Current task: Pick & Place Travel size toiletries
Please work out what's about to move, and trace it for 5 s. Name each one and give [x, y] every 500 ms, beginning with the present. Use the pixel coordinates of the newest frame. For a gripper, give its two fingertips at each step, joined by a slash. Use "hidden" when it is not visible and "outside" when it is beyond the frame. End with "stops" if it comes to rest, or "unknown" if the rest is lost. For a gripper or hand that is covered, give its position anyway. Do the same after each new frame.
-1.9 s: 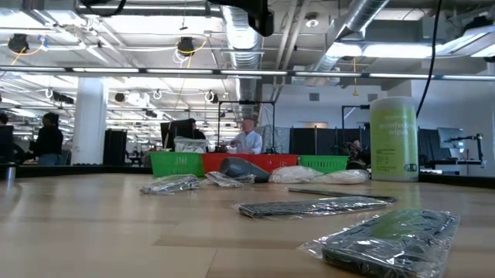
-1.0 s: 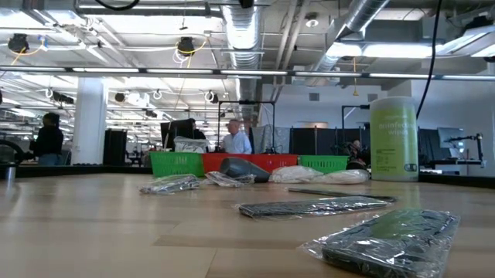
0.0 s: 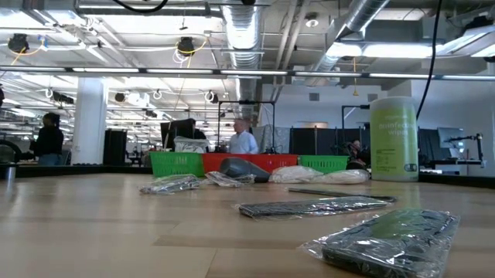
white Vanity Pack pouch: hidden hidden hidden hidden hidden hidden hidden hidden [206, 2] [175, 37] [163, 69]
robot's left gripper: outside outside outside outside outside outside [200, 0]/outside outside outside [169, 7]/[169, 7] [156, 48]/[156, 48]

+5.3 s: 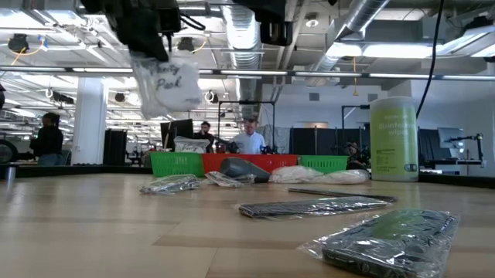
white Vanity Pack pouch: [166, 85] [199, 113] [188, 123] [180, 133] [180, 144] [188, 148] stops
robot's left gripper: [167, 63]/[167, 63] [200, 94]/[200, 94] [197, 102]/[197, 102] [183, 114]/[183, 114] [182, 136]/[182, 136] [191, 139]/[191, 139] [192, 141]/[192, 141] [186, 132]/[185, 135] [187, 110]/[189, 114] [196, 90]/[201, 92] [208, 61]/[215, 57]
robot's right gripper: outside outside/[245, 0] outside outside/[263, 1] outside/[261, 6] outside/[261, 10] outside/[261, 10] outside/[263, 12] outside/[262, 12] outside/[263, 13] [270, 3]/[272, 24]

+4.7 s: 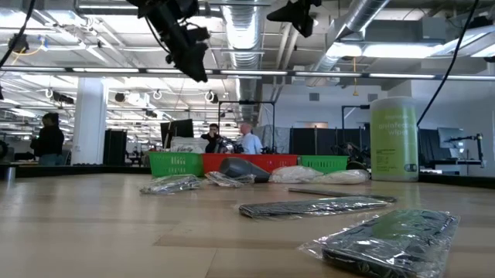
small clear-wrapped toiletry packet: [224, 179] [224, 179] [224, 179] [224, 179] [224, 179] [224, 179] [225, 180] [226, 180] [224, 180] [223, 179] [217, 171]
robot's left gripper: [201, 80]/[207, 80] [213, 47]/[220, 40] [209, 29]/[211, 19] [165, 61]/[165, 49] [136, 80]/[137, 66] [136, 77]/[137, 63] [138, 72]/[138, 56] [138, 69]/[138, 53] [139, 69]/[139, 53] stops
robot's right gripper: outside/[266, 17] [270, 2]/[272, 24] [246, 31]/[254, 55] [236, 76]/[246, 94] [223, 125]/[232, 134] [222, 144]/[230, 150] [202, 160]/[212, 165] [213, 173]/[228, 177] [216, 178]/[230, 181] [226, 194]/[234, 194] [224, 188]/[225, 189]

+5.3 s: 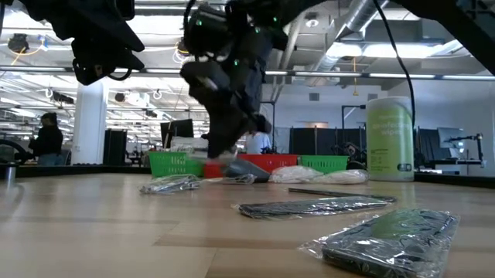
small clear-wrapped toiletry packet: [210, 158] [201, 74] hidden hidden hidden hidden hidden hidden hidden hidden hidden
robot's left gripper: [143, 67]/[143, 51] [142, 67]/[142, 51] [145, 66]/[146, 50] [170, 45]/[171, 27] outside outside outside outside outside outside outside
robot's right gripper: [214, 156]/[215, 156] [202, 77]/[203, 77] outside outside outside outside outside outside outside outside outside

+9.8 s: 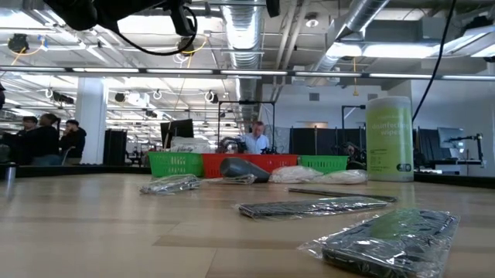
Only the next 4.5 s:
small clear-wrapped toiletry packet: hidden hidden hidden hidden hidden hidden [278, 39] [314, 106] [321, 151] hidden
robot's right gripper: outside outside outside outside outside outside [285, 43]/[286, 43] [307, 110]/[307, 111] [316, 154]/[317, 155] [315, 169]/[316, 169]

